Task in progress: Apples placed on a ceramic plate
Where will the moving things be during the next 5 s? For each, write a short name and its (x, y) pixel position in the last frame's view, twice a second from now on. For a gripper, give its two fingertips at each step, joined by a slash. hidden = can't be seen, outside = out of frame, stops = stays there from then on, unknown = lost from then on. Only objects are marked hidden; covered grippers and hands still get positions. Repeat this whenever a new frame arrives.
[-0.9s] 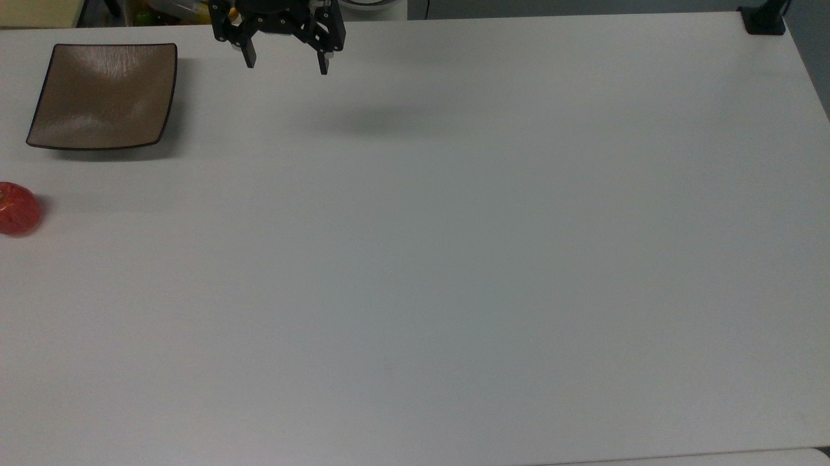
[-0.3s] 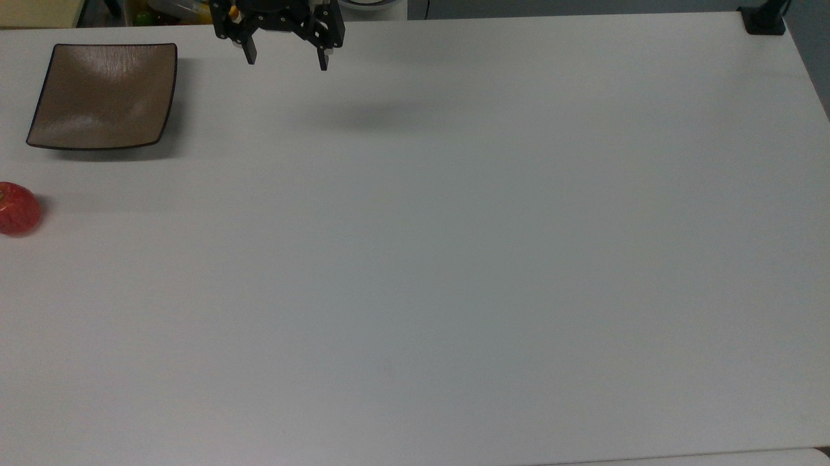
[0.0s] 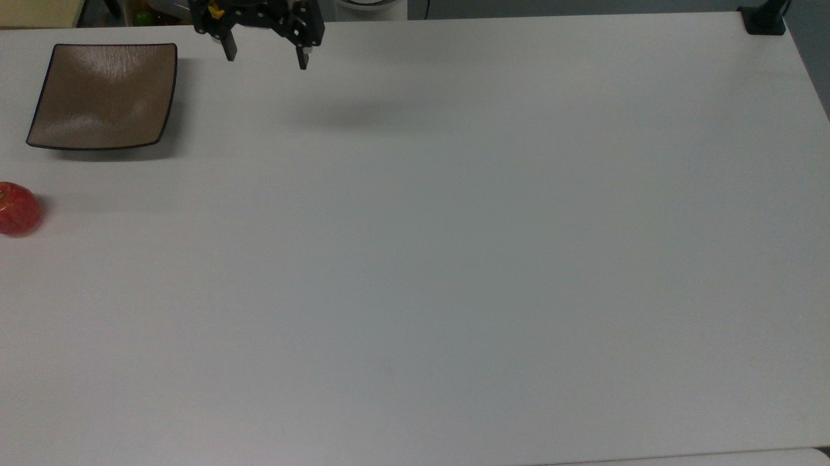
red apple: (13, 208) (13, 208) (13, 208) (13, 208) (13, 208) (13, 208) (10, 206) (1, 199) (5, 162) (54, 102) (95, 94)
gripper: (235, 58)/(301, 66) (93, 77)/(150, 100) (23, 123)/(62, 158) outside/(21, 181) outside/(9, 198) outside/(12, 217) outside/(9, 219) outside outside/(1, 174) (29, 91)/(64, 111) (75, 89)/(112, 104)

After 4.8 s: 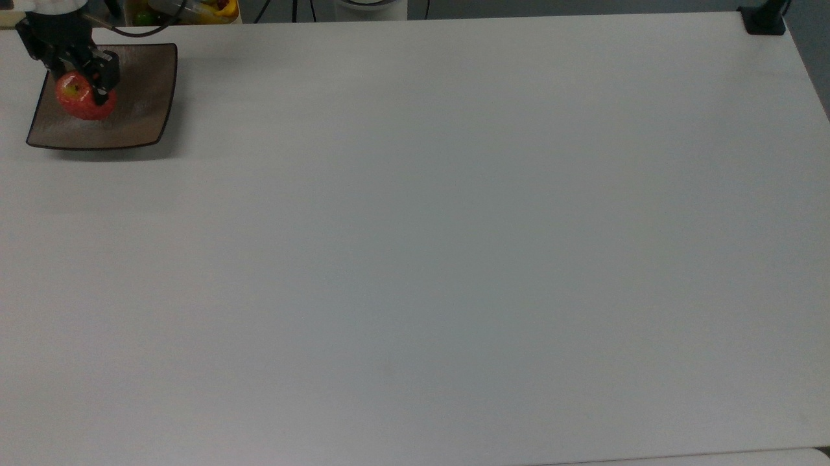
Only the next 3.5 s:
red apple: (86, 95) (111, 93) stops
gripper: (62, 86)/(99, 102) (74, 87)/(124, 107) (64, 81)/(118, 102) (91, 53)/(151, 71) (190, 18)/(255, 30) (273, 30)/(340, 33) (293, 56)/(360, 61) (285, 55)/(352, 61)

